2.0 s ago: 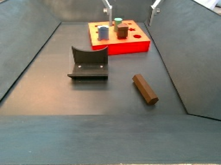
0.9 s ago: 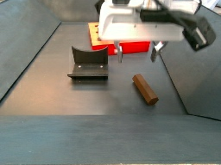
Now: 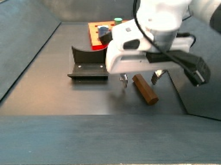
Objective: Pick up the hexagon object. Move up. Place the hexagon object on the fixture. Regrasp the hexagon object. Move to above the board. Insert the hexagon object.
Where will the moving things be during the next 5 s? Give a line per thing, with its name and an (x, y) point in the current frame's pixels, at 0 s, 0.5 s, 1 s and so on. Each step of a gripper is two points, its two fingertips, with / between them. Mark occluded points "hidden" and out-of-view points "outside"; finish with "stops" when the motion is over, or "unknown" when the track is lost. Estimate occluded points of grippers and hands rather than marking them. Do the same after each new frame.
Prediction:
brown hexagonal bar: (145, 89) (143, 90) (144, 88) (144, 85) (146, 80) (150, 65) (155, 46) (144, 30) (127, 23) (110, 16) (98, 17)
gripper: (126, 85)/(151, 83) (133, 86)/(144, 85) (132, 86)/(143, 85) (132, 85)/(143, 84) (134, 75)/(146, 74) (135, 63)/(148, 62) (139, 44)/(154, 43) (126, 25)/(141, 26) (109, 16)/(122, 18) (100, 12)/(113, 14) (91, 16)/(104, 18)

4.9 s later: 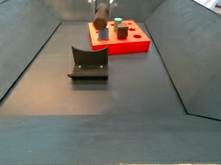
brown hexagonal bar: (101, 17) (87, 20) (88, 20) (88, 38) (89, 55) (89, 59) stops
gripper: (94, 15)/(107, 17) (81, 16)/(94, 17) (81, 15)/(95, 15) (83, 31)/(95, 31) (83, 53)/(94, 53) (83, 54)/(94, 54) (74, 46)/(99, 45) (70, 26)/(98, 26) (72, 5)/(101, 4) (73, 5)/(101, 4) (72, 7)/(101, 5)

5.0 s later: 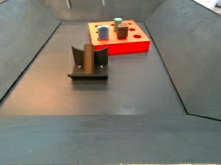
brown hexagonal bar: (89, 59) (89, 59) (89, 59) (89, 59) (89, 59) (89, 59) (89, 59) (89, 59) (89, 59) (86, 51) (81, 35)
gripper: (72, 7)/(101, 5) (73, 7)/(102, 5) (73, 6)/(103, 5) (74, 5)/(105, 3) (73, 4)/(105, 2) (76, 21)/(105, 19) (78, 39)/(105, 38) (79, 53)/(104, 51) (79, 57)/(103, 55) (81, 49)/(93, 48) (76, 32)/(89, 31)

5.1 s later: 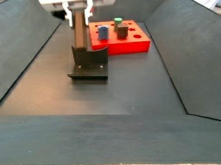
brown hexagonal bar: (80, 31) (74, 11) hidden hidden hidden hidden hidden hidden hidden (138, 11) (139, 17)
gripper: (74, 28)/(88, 26) (67, 5)/(82, 4) outside outside outside outside outside outside outside (136, 14)/(146, 14) (137, 19)/(146, 20)

